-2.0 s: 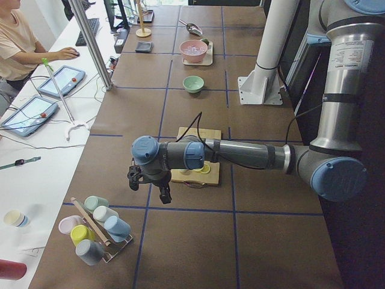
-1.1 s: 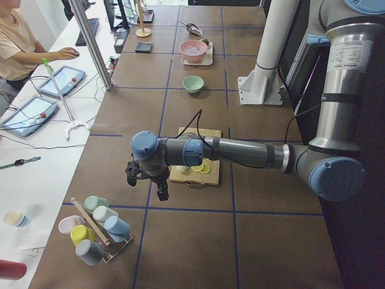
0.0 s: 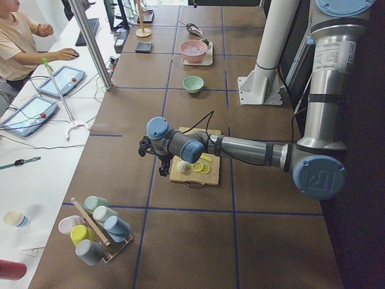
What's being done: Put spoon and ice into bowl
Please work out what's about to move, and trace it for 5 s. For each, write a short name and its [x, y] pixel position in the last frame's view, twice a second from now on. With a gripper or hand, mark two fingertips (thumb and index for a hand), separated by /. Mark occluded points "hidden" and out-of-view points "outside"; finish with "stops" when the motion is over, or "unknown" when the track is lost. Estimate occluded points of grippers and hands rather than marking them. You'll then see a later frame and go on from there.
white spoon: hidden hidden [192, 142] [192, 142] [192, 142] [190, 140] [188, 135] [191, 107] [200, 84] stops
hand on the left: [49, 25]/[52, 28] [64, 25]/[70, 25] [79, 25]/[87, 22] [83, 26]/[92, 21] [82, 26]/[91, 22] [77, 23]/[83, 20] [67, 19]/[70, 17] [33, 5]/[30, 1] [35, 2]/[30, 0] stops
robot's left gripper: [167, 175]/[172, 158] [174, 150]/[180, 136] [181, 144]/[187, 132] [184, 146]/[190, 136] [185, 146]/[191, 137] [187, 143]/[188, 141] [186, 138]/[187, 136] [190, 108]/[191, 107] [199, 83]/[199, 81] [198, 83]/[198, 82] [195, 85]/[198, 79]
robot's right gripper: [196, 8]/[195, 4] [196, 9]/[194, 5] [196, 10]/[194, 6] [196, 10]/[194, 6] [196, 11]/[194, 7] [197, 11]/[194, 7] [197, 11]/[194, 7] [197, 12]/[194, 9] [196, 14]/[194, 10] stops

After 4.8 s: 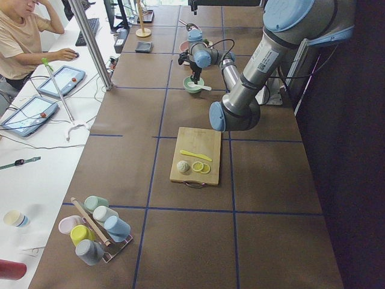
robot's left gripper: [197, 84]/[198, 82] [190, 82]/[194, 74] [182, 80]/[186, 72] [180, 82]/[184, 73] [174, 92]/[178, 82] [172, 97]/[176, 87] [173, 99]/[177, 89] [173, 98]/[177, 89] [173, 97]/[177, 87] stops
robot's right gripper: [196, 15]/[194, 11] [193, 16]/[191, 13] [188, 23]/[188, 21] [184, 24]/[185, 22] [182, 34]/[184, 31] [192, 47]/[193, 43] [196, 50]/[194, 44] [196, 50]/[194, 45] [196, 51]/[194, 46] [195, 50]/[195, 49] [192, 52]/[192, 51]

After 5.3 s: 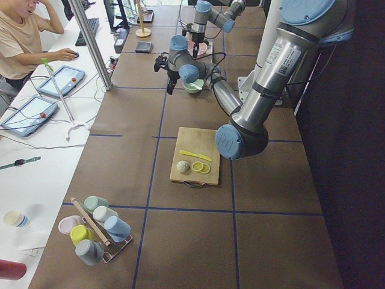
clear ice cube: [194, 58] hidden hidden hidden hidden hidden hidden [192, 88] stops
robot's left gripper: [171, 95]/[175, 84] [169, 94]/[173, 83] [168, 94]/[173, 83] [168, 99]/[173, 88] [162, 120]/[169, 110] [144, 162]/[154, 149] [139, 179]/[148, 163] [143, 183]/[152, 165] [147, 186]/[155, 168] [151, 188]/[159, 169] [151, 189]/[159, 170]
robot's right gripper: [193, 63]/[193, 61] [192, 77]/[192, 75] [192, 76]/[193, 72] [186, 53]/[188, 49] [182, 27]/[182, 22] [184, 8]/[183, 3] [182, 7]/[182, 2] [179, 7]/[178, 3] [180, 7]/[180, 3] stops

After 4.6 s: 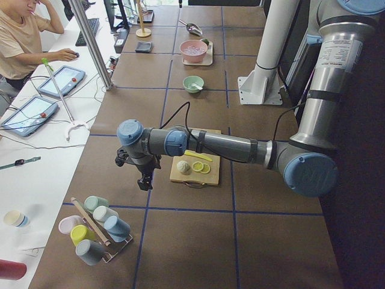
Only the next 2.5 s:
hand on the right: [71, 51]/[78, 54] [69, 51]/[76, 54] [68, 50]/[73, 53] [62, 47]/[66, 48] stops
robot's left gripper: [151, 188]/[159, 170] [151, 189]/[159, 170] [151, 188]/[159, 170] [156, 188]/[163, 169] stops

